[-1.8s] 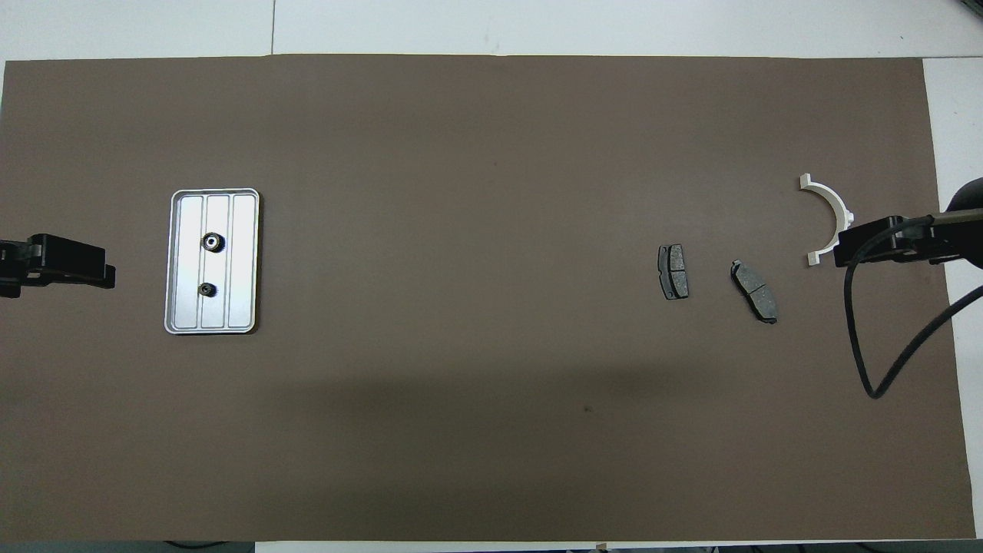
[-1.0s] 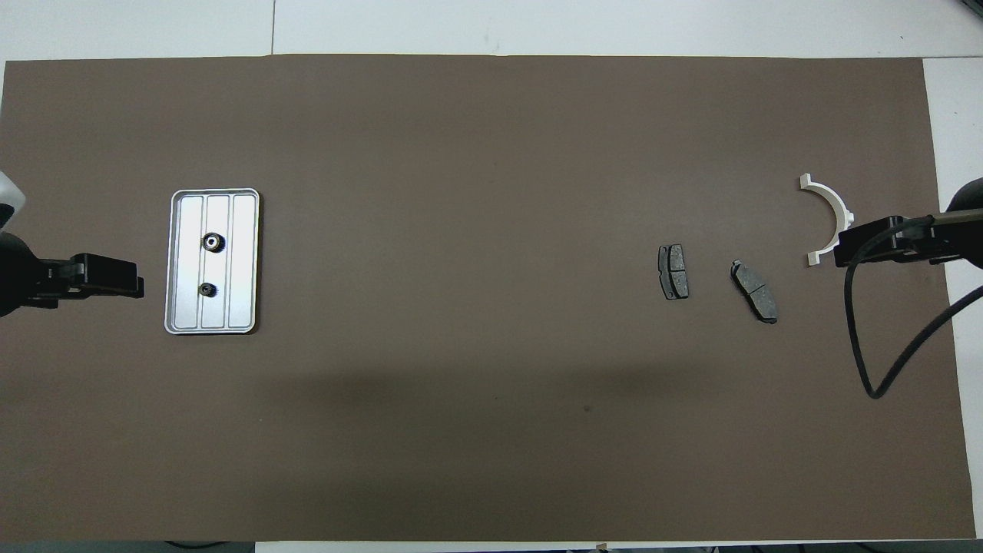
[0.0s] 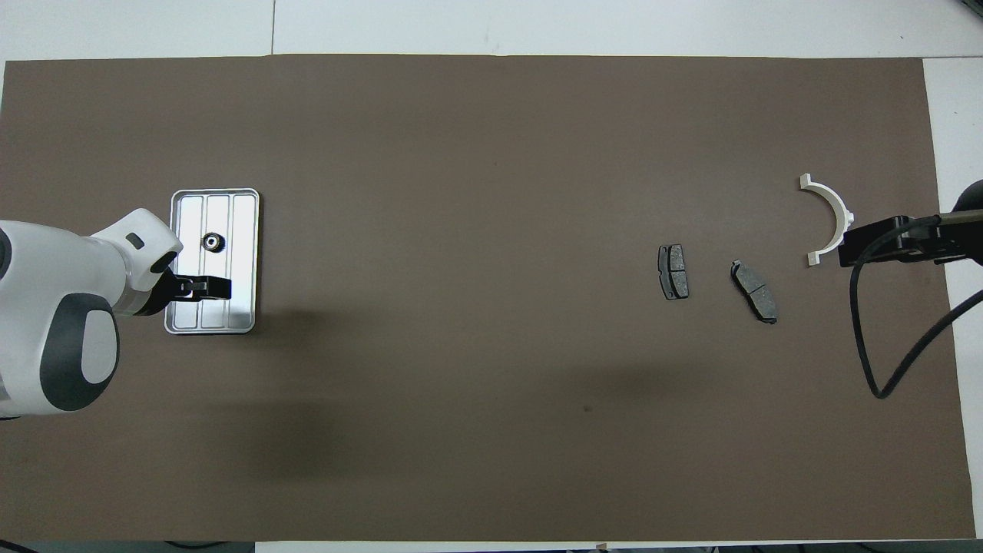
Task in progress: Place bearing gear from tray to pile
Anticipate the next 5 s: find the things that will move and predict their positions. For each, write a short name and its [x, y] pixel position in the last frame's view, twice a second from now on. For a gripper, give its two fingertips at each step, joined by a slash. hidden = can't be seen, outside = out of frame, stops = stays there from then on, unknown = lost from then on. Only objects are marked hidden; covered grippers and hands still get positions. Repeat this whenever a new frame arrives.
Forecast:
small black bearing gear: hidden hidden hidden [207, 289] [216, 281] [314, 265] [444, 283] hidden hidden hidden [476, 287]
robot's left gripper: [222, 290]/[169, 292] [219, 292]/[169, 291] [223, 289]/[174, 288] [217, 289]/[187, 289] [210, 285]/[197, 285] [322, 258]/[308, 261] [466, 293]/[453, 298] [485, 284]/[473, 290] [486, 283]/[471, 289] [494, 275]/[454, 290] [401, 232]/[353, 242]
robot's right gripper: [936, 253]/[847, 256] [918, 241]/[833, 243] [853, 234]/[779, 234] [796, 212]/[731, 208] [788, 209]/[724, 206] [788, 209]/[725, 206] [791, 209]/[727, 205] [792, 209]/[729, 205] [792, 209]/[728, 205] [790, 209]/[727, 205] [763, 216]/[700, 205]

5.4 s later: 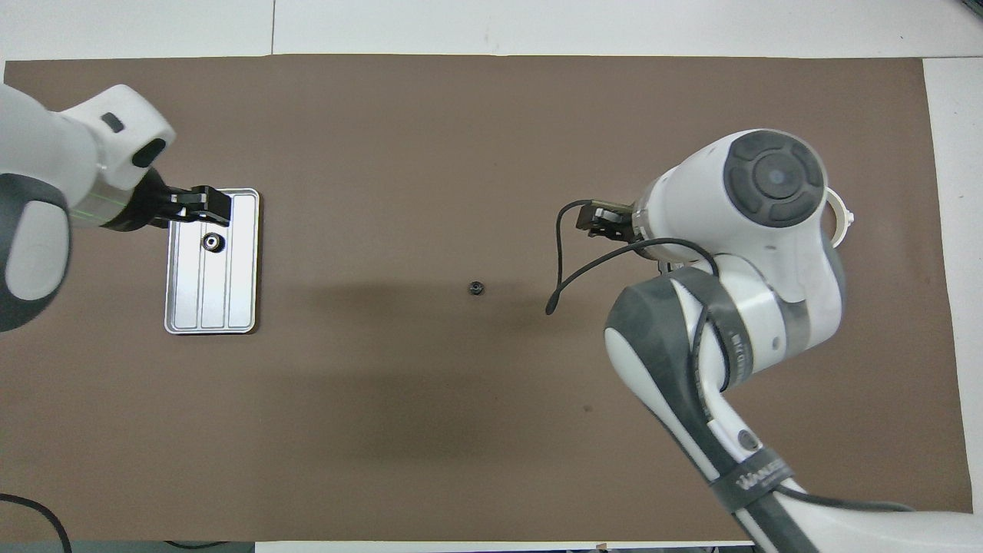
larger black bearing gear with silver centre: [212, 241] [212, 241] [212, 241] [212, 241] [212, 241] [212, 241] [216, 239] [204, 224] [212, 209] [249, 210] hidden
robot's left gripper: [222, 216]/[164, 218] [198, 215]/[148, 216] [205, 224]/[159, 224] [214, 233]/[170, 233] [221, 239]/[178, 238] [223, 238]/[184, 238] [225, 235]/[205, 236] [204, 217]/[183, 217] [218, 206]/[197, 208] [293, 210]/[273, 216] [435, 257]/[416, 266]
robot's right gripper: [656, 247]/[595, 230] [542, 285]/[482, 265] [498, 293]/[445, 273] [495, 280]/[445, 258] [501, 290]/[455, 266] [500, 295]/[457, 274] [493, 292]/[464, 278] [484, 288]/[472, 282] [488, 286]/[476, 280] [578, 220]/[563, 214] [733, 164]/[716, 164]

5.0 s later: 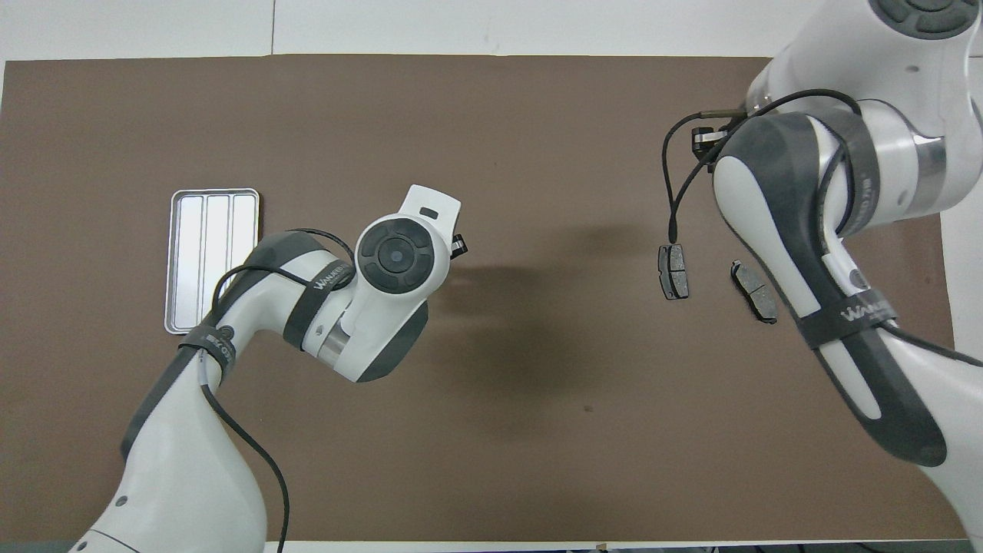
robot's left gripper: [436, 258]/[417, 266] [487, 281]/[469, 290] [499, 294]/[481, 303] [504, 290]/[470, 304] [456, 237]/[403, 255] [240, 195]/[171, 205] [93, 232]/[10, 241] [60, 247]/outside [79, 269]/outside stops
robot's right gripper: [734, 164]/[717, 164] [758, 164]/[743, 164] [755, 166]/[741, 166] [753, 168]/[740, 167] [757, 169]/[732, 169] [771, 169]/[712, 168] [647, 218]/[587, 197] [536, 277]/[485, 246] [504, 302]/[458, 274] [510, 306]/[466, 279] [500, 299]/[478, 285]

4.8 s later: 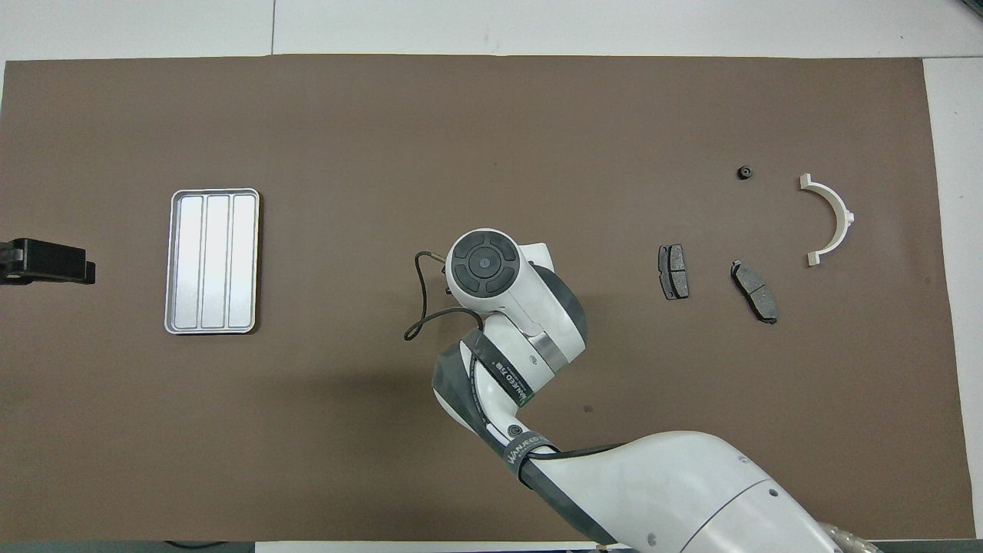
robot's left gripper: [82, 272]/outside [86, 275]/outside [114, 272]/[27, 273] [117, 272]/[31, 273] [115, 272]/[28, 274] stops
robot's right gripper: [507, 304]/[470, 282] [497, 297]/[481, 287] [523, 272]/[505, 262] [684, 188]/[660, 184] [733, 186]/[711, 185] [719, 195]/[700, 194] [722, 193]/[700, 192] [752, 178]/[698, 175] [780, 172]/[723, 167] [863, 193]/[788, 195] [941, 264]/[850, 269]

